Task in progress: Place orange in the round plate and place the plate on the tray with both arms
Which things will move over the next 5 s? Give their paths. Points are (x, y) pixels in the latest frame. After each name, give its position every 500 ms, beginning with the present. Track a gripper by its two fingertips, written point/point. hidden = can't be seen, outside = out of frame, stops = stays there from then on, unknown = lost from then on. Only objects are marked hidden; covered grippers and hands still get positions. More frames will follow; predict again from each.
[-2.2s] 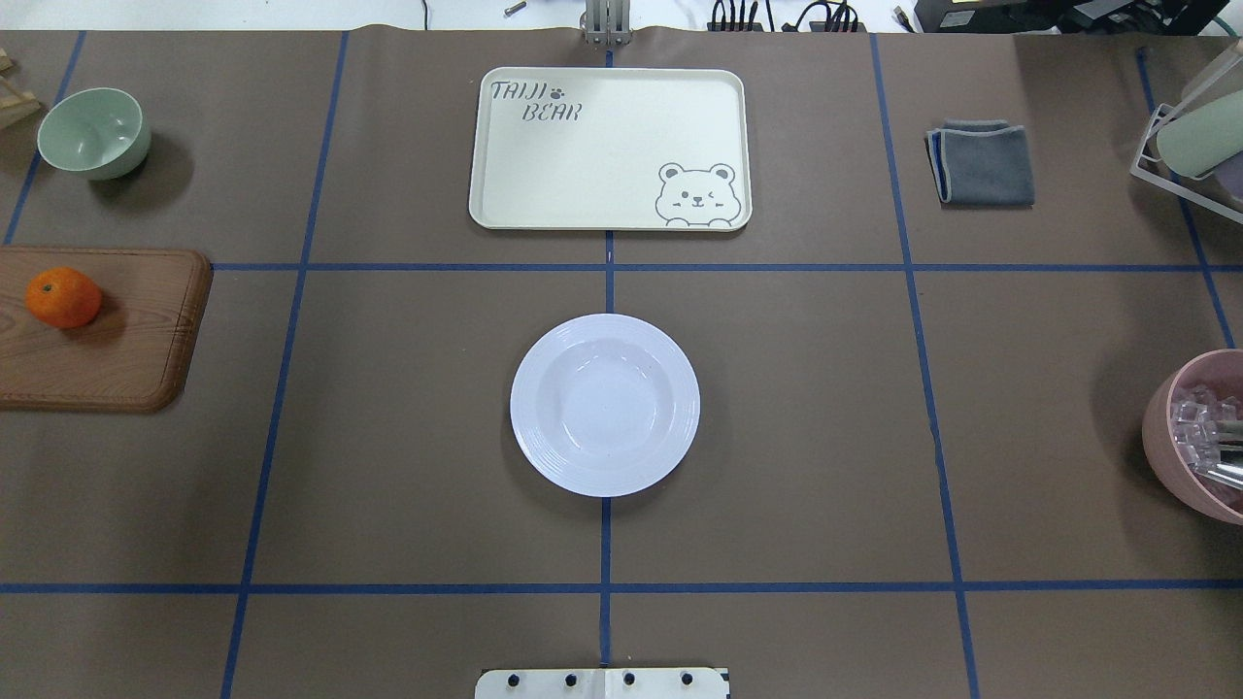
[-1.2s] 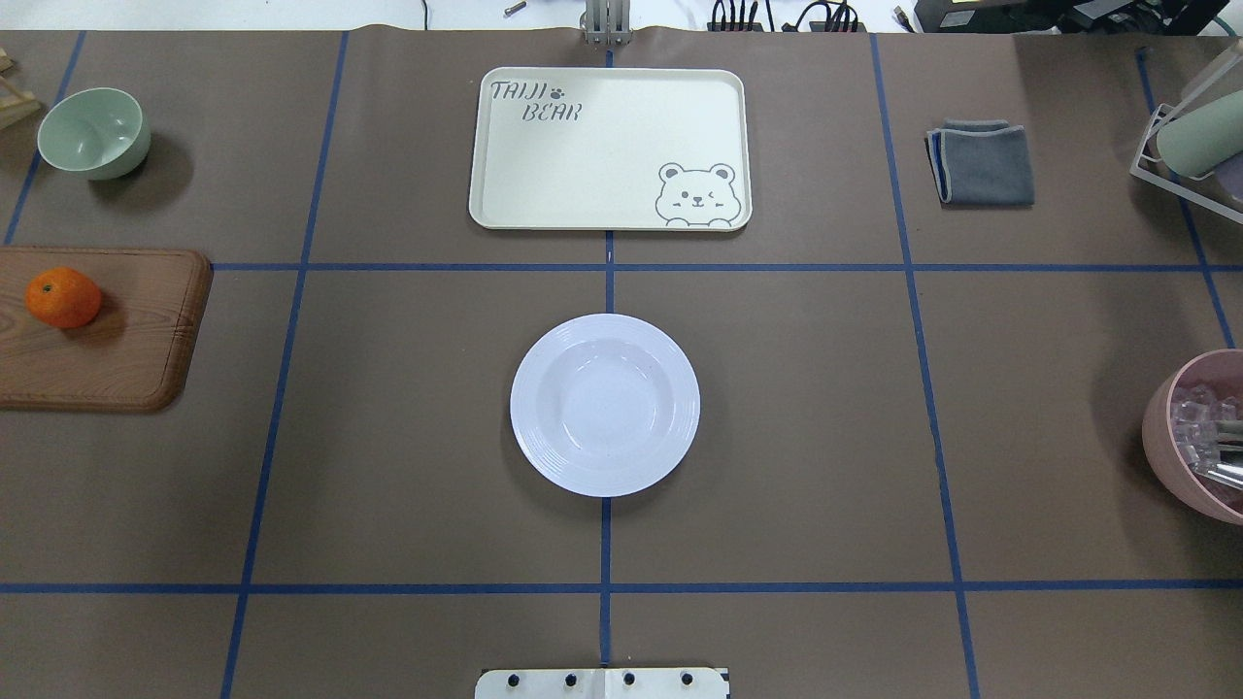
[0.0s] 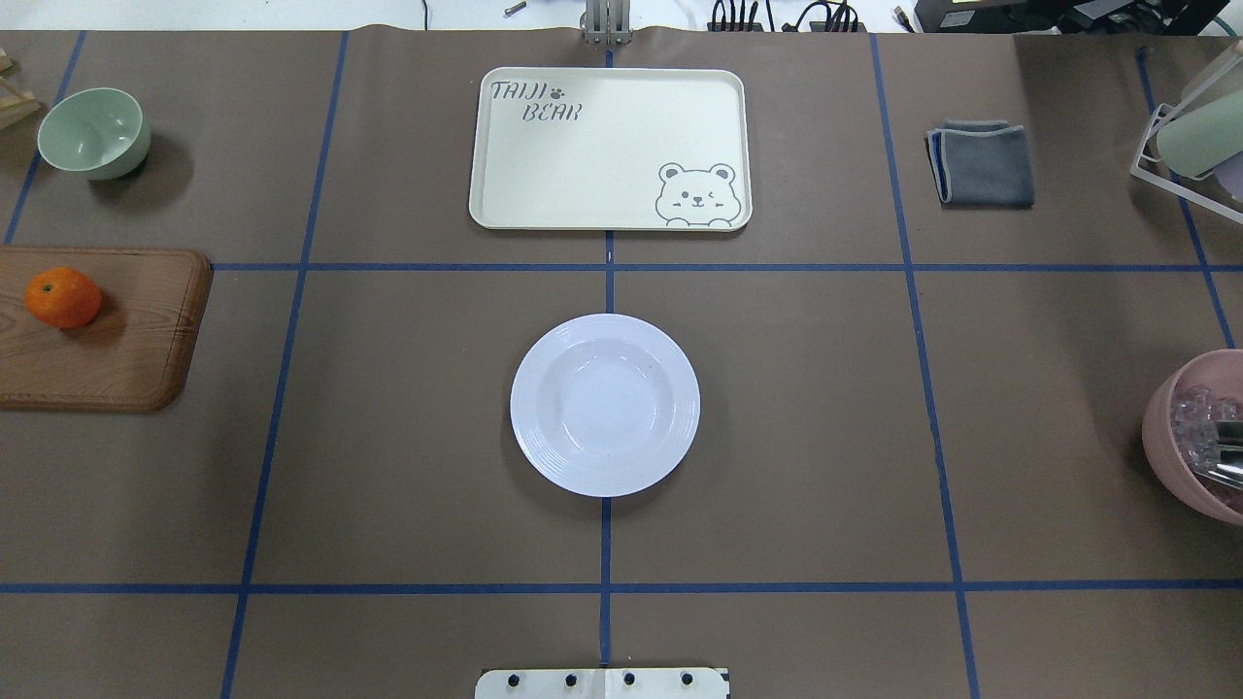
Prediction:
orange: (62, 297) (62, 297) (62, 297) (62, 297) (64, 297) (68, 294) (83, 282) (135, 233) (287, 243) (456, 277) (570, 373)
robot's left gripper: outside outside outside/(34, 251) (10, 269)/(73, 280) (29, 303)/(89, 313) (41, 307)/(93, 316) (57, 300)/(99, 308) (107, 254)/(149, 259) (242, 236)/(284, 238) (438, 294)/(487, 294) (545, 392)/(596, 395)
robot's right gripper: outside (1074, 240)/(1149, 244) (1011, 269)/(1084, 273) (1003, 274)/(1076, 277) (1005, 276)/(1078, 277) (1004, 279)/(1077, 280) (1002, 280)/(1076, 281) (995, 279)/(1067, 279) (974, 277)/(1044, 278) (927, 282)/(997, 290) (835, 308)/(901, 332)

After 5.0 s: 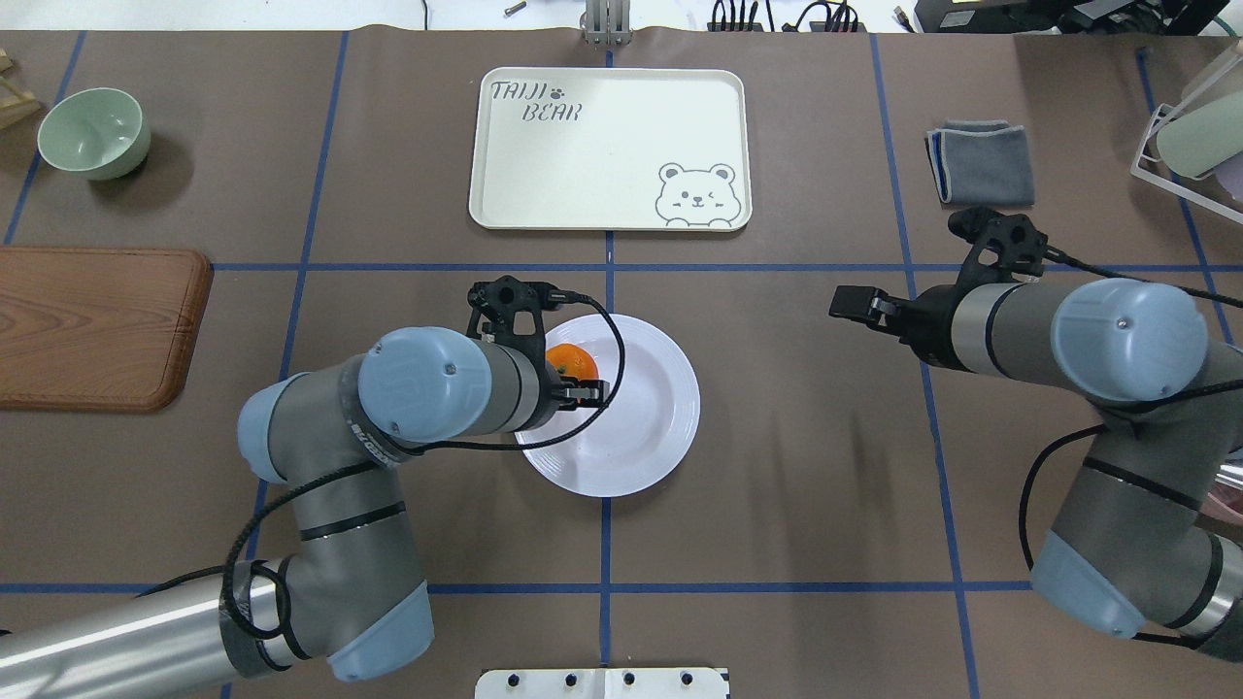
orange: (569, 373) (609, 396) (621, 403) (621, 404) (621, 404) (621, 404) (621, 404) (621, 404) (617, 401) (609, 395) (590, 388)
white round plate: (604, 404) (604, 404) (604, 404) (604, 404) (604, 404) (604, 404) (604, 404) (604, 404) (600, 401) (593, 395) (580, 386)
robot's left gripper: (544, 391)/(595, 393) (586, 413)/(637, 416) (575, 403)/(647, 406) (528, 325)/(605, 327) (269, 164)/(346, 179) outside outside outside stops
robot's right gripper: (837, 307)/(902, 331) (803, 328)/(868, 355) (784, 349)/(848, 377) (766, 362)/(829, 393) (730, 378)/(789, 416) (695, 405)/(751, 446) (656, 414)/(706, 460) (658, 429)/(710, 472) (640, 433)/(688, 472) (626, 430)/(666, 463) (638, 441)/(646, 448)

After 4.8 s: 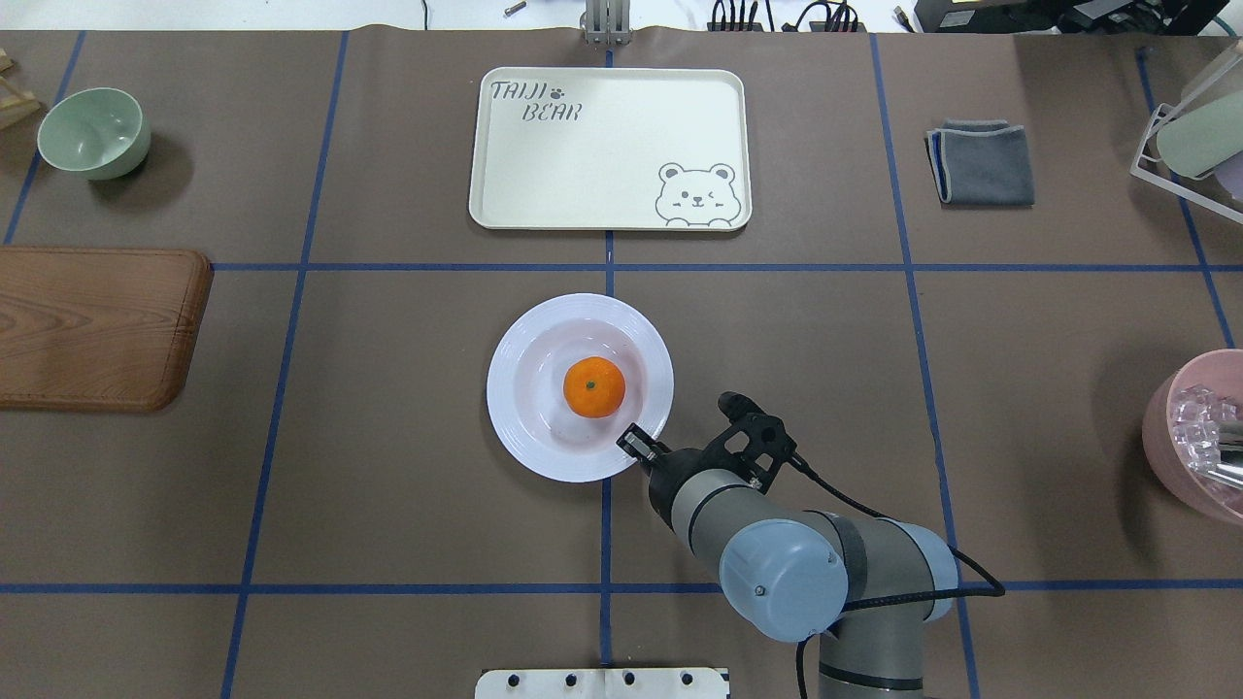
orange: (594, 386) (582, 391) (574, 385) (575, 379) (577, 375) (565, 342) (564, 339) (562, 323) (559, 304) (576, 250) (602, 160)
white round plate: (581, 386) (579, 385) (577, 379) (579, 373) (580, 369) (579, 367) (579, 365) (579, 348) (581, 323) (597, 263) (617, 171)
robot's right gripper: (636, 439)/(647, 448) (637, 442)/(645, 448) (629, 423)/(634, 428) (631, 409)/(633, 413) (631, 403)/(633, 407) (628, 396)/(630, 399) (628, 393)/(631, 397) (627, 370)/(629, 374) (630, 345)/(632, 348) (648, 289)/(649, 293) (656, 193)/(657, 197)

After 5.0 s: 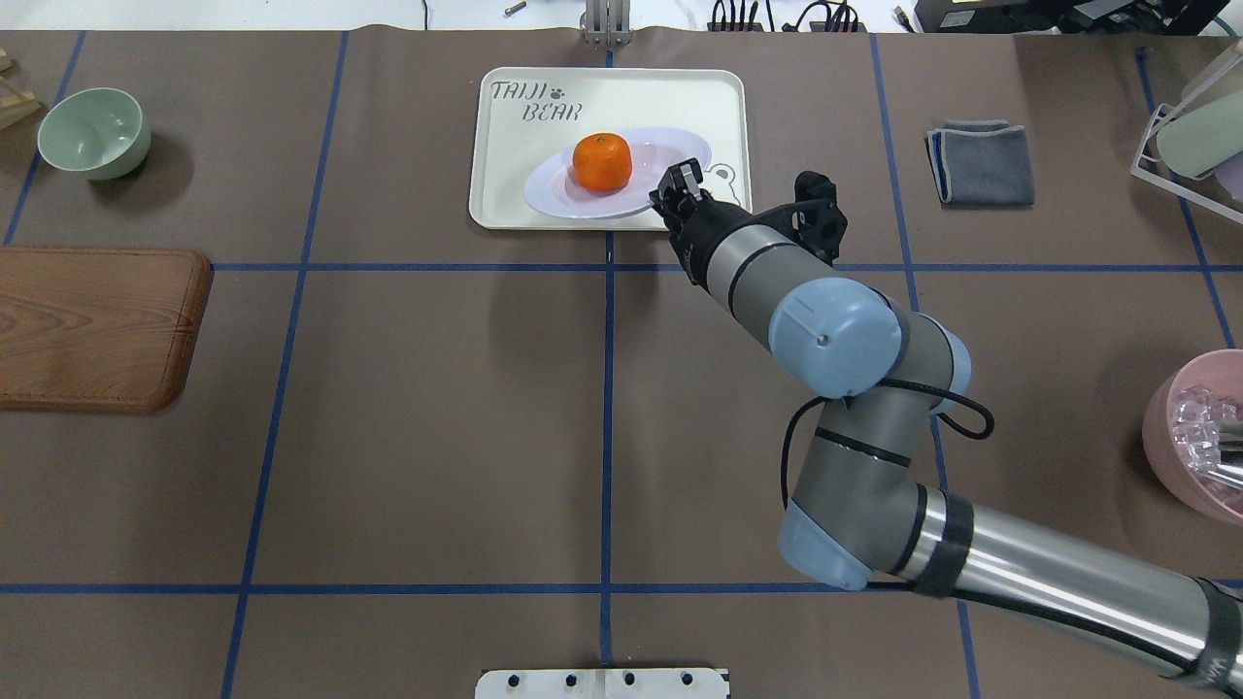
orange: (602, 161) (602, 109) (604, 113) (607, 123) (609, 134) stops
white round plate: (618, 173) (609, 115) (611, 122) (614, 138) (617, 153) stops
robot's right gripper: (657, 195)/(658, 200) (633, 129)/(633, 133) (632, 145)/(633, 151) (638, 173)/(666, 216) (680, 242)/(742, 275) (819, 199)/(892, 205) (1088, 165)/(1164, 154) outside outside outside outside

